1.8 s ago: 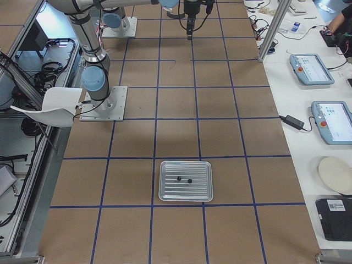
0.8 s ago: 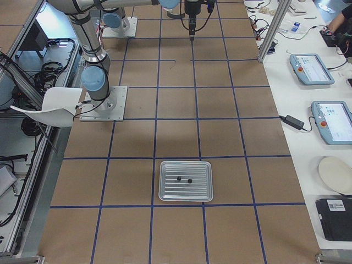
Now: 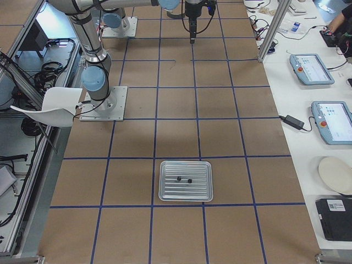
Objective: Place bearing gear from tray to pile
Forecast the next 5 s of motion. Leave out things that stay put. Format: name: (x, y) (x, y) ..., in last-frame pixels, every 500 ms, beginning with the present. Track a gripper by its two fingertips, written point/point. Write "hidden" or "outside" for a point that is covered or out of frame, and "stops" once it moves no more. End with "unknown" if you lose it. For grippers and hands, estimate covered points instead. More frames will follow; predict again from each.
small black bearing gear: (190, 181) (190, 181) (190, 181) (190, 181) (190, 181) (190, 181) hidden hidden hidden (196, 177) (197, 127)
robot's right gripper: (191, 33)/(192, 43) (193, 60)/(195, 72) (191, 103)/(196, 119) (189, 149)/(195, 167) (191, 170)/(198, 187) (189, 171)/(196, 188) (188, 170)/(194, 186) (188, 174)/(192, 185) (188, 179)/(189, 183) (189, 172)/(191, 176) (198, 119)/(199, 123)

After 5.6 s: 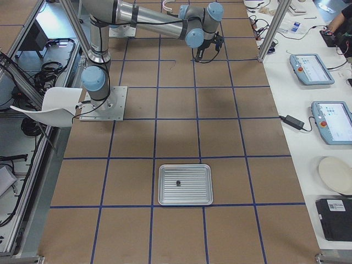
small black bearing gear: (197, 61) hidden hidden hidden hidden (193, 56) (193, 56) (193, 56) (193, 56) (193, 56) (195, 46)
robot's left gripper: outside outside outside outside (192, 1)/(191, 8) (194, 27)/(194, 35) (195, 41)/(195, 50) (195, 46)/(195, 55) (194, 48)/(194, 56) (194, 50)/(194, 57) (195, 51)/(195, 54)
robot's right gripper: (197, 59)/(197, 62) (196, 48)/(195, 51) (197, 49)/(195, 56) (202, 64)/(202, 75) (196, 98)/(201, 112) (178, 146)/(185, 163) (169, 171)/(176, 188) (173, 174)/(180, 190) (175, 174)/(182, 189) (176, 177)/(182, 190) (178, 181)/(180, 186)

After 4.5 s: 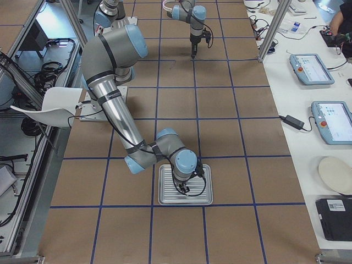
small black bearing gear: (193, 56) (195, 45) (197, 36) hidden hidden hidden hidden hidden hidden hidden hidden
small black bearing gear: hidden hidden hidden hidden (195, 87) (193, 70) (192, 58) stops
robot's left gripper: (194, 50)/(194, 57) (195, 51)/(195, 53) (198, 31)/(198, 33) (195, 13)/(194, 15) (192, 10)/(191, 11) (193, 8)/(192, 12) (198, 4)/(195, 10) (197, 6)/(196, 13) (197, 22)/(197, 29) (194, 41)/(196, 49) (194, 50)/(196, 58)
robot's right gripper: (176, 177)/(182, 190) (178, 181)/(180, 186) (181, 176)/(182, 180) (191, 124)/(192, 128) (194, 74)/(194, 77) (194, 52)/(194, 55) (192, 51)/(191, 54) (200, 45)/(198, 56) (197, 37)/(196, 48) (192, 26)/(191, 37) (193, 26)/(192, 37)

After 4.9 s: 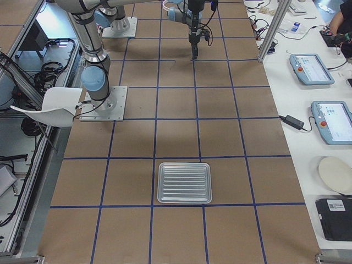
small black bearing gear: (194, 58) (195, 54) (196, 51) hidden hidden hidden hidden hidden hidden hidden hidden
robot's left gripper: (194, 49)/(196, 58) (194, 54)/(195, 59) (196, 54)/(196, 56) (200, 32)/(201, 34) (195, 11)/(195, 13) outside/(186, 1) (184, 1)/(183, 3) outside/(185, 3) outside outside outside

